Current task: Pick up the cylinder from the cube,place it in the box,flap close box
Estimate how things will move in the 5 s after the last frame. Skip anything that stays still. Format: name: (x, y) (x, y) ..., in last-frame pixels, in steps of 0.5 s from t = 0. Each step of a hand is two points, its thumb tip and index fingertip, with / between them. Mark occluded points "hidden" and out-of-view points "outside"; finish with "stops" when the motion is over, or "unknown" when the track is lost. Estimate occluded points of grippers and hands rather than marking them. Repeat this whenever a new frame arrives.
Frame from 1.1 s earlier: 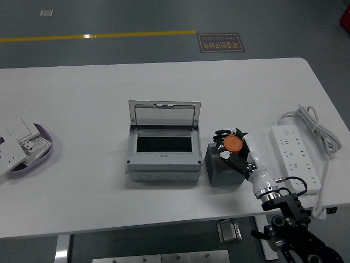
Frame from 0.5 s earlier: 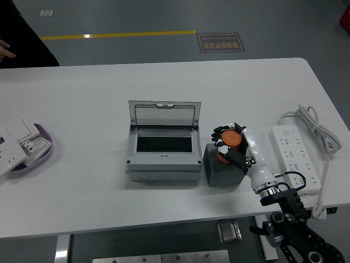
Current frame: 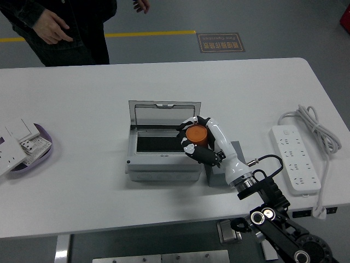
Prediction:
orange cylinder: (199, 140) (170, 143) (166, 145) (171, 142) (167, 143) (162, 146) (160, 149) stops
gray box with transparent flap: (165, 142) (165, 142) (165, 142) (165, 143) (166, 145) (166, 145) (166, 143) (166, 145) (166, 147) (167, 150) (167, 150)
white and black robot hand: (182, 142)/(177, 128) (152, 152)/(147, 135) (151, 155)/(146, 132) (156, 151)/(149, 132) (150, 153)/(145, 136) (142, 151)/(142, 132) (138, 139)/(138, 117) (154, 108)/(155, 87) (161, 130)/(161, 109) (161, 154)/(161, 131) (171, 137)/(174, 115)
human hand on the left: (69, 28)/(72, 40) (106, 61)/(108, 74) (124, 87)/(117, 107) (145, 102)/(129, 129) (145, 103)/(129, 130) (144, 104)/(129, 131) (143, 104)/(129, 131) (144, 104)/(129, 131) (144, 104)/(129, 131) (122, 92)/(106, 114) (87, 64)/(71, 82)
human hand on the right: (143, 8)/(145, 13) (183, 57)/(192, 67) (184, 98)/(201, 118) (183, 103)/(200, 126) (182, 104)/(200, 126) (182, 105)/(200, 126) (183, 102)/(201, 124) (182, 105)/(200, 127) (185, 102)/(202, 124) (182, 98)/(198, 111) (176, 77)/(183, 85)

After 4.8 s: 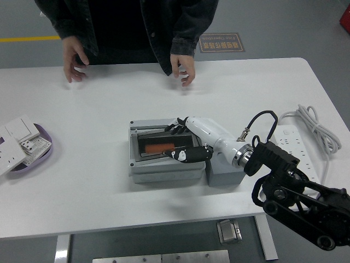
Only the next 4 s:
white and black robot hand: (163, 152)/(165, 130) (184, 113)/(188, 92) (206, 114)/(209, 99) (217, 110)/(220, 97) (217, 117)/(220, 101) (231, 111)/(234, 95) (240, 107)/(243, 93) (243, 105)/(246, 93) (244, 105)/(247, 93)

